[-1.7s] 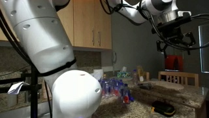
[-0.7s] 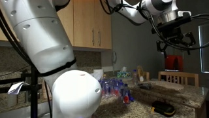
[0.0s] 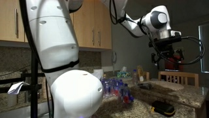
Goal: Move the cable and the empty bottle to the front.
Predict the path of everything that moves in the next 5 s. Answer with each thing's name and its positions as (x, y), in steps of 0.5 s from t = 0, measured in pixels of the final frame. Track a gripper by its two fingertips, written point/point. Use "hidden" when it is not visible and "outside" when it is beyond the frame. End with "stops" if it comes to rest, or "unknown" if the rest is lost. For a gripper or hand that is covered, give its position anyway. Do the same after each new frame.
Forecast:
gripper: (178, 68)/(160, 69) (162, 83)/(147, 81) (152, 89)/(138, 86) (150, 83)/(138, 82) (148, 78)/(138, 77) (153, 82)/(143, 81) (155, 86)/(146, 84) (151, 83)/(142, 81) (153, 91)/(144, 90) (153, 91)/(144, 89) (150, 85)/(142, 83)

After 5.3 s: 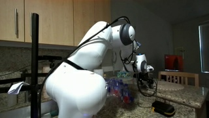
coiled black cable in plastic bag: (146, 86) (146, 86) (146, 86) (145, 81) (145, 76) (143, 74) (137, 83) (132, 98) (125, 108) (123, 111) (123, 111)
gripper: (150, 86)/(142, 84) (149, 89)/(145, 88) (146, 88)/(146, 88) (146, 84)/(145, 84) (143, 71)/(142, 71) (142, 65)/(141, 65) (138, 71)/(137, 71) (129, 89)/(128, 89) (124, 94)/(121, 92) (127, 85)/(118, 83) (130, 80)/(120, 79)

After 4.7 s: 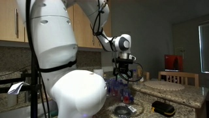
gripper: (128, 83)/(117, 81) (131, 78)/(121, 78) (129, 80)/(120, 79) (130, 76)/(121, 76) (131, 63)/(124, 67) (137, 64)/(131, 68) (141, 60)/(135, 64) (138, 61)/(131, 63) (138, 64)/(131, 66) (138, 68)/(131, 69) (138, 71)/(131, 73)

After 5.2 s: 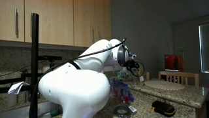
empty clear bottle with blue cap: (135, 77) (135, 77) (136, 78) (133, 86) (142, 98) (141, 100) stops
gripper: (139, 71)/(132, 72) (139, 70)/(134, 71) (138, 71)/(136, 71) (136, 71)/(136, 71) (137, 71)/(134, 71) (139, 69)/(133, 70) (140, 68)/(133, 70) (140, 67)/(133, 69) (137, 67)/(129, 69) (133, 67)/(125, 69) (132, 77)/(124, 78)

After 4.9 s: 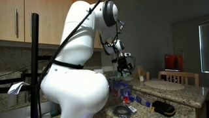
gripper: (131, 74)/(123, 76) (144, 85)/(135, 86) (155, 98)/(143, 96) (154, 100)/(142, 100) (145, 98)/(136, 99) (146, 98)/(139, 101) (149, 98)/(143, 102) (152, 104)/(146, 108) (150, 106)/(146, 108) (148, 107)/(147, 107) (150, 105)/(149, 105)

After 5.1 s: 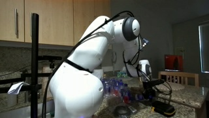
empty clear bottle with blue cap: (142, 98) (144, 92) (143, 91) (144, 93) (143, 98) (145, 98) (147, 100) (143, 100) (136, 103) (135, 105) (134, 105)
gripper: (151, 103)/(150, 103) (153, 91)/(152, 91) (150, 85)/(149, 86) (149, 84)/(148, 84) (148, 91)/(148, 92) (149, 92)/(148, 93) (153, 88)/(146, 90) (153, 86)/(144, 88) (154, 86)/(144, 88) (154, 86)/(144, 88) (150, 85)/(137, 85)

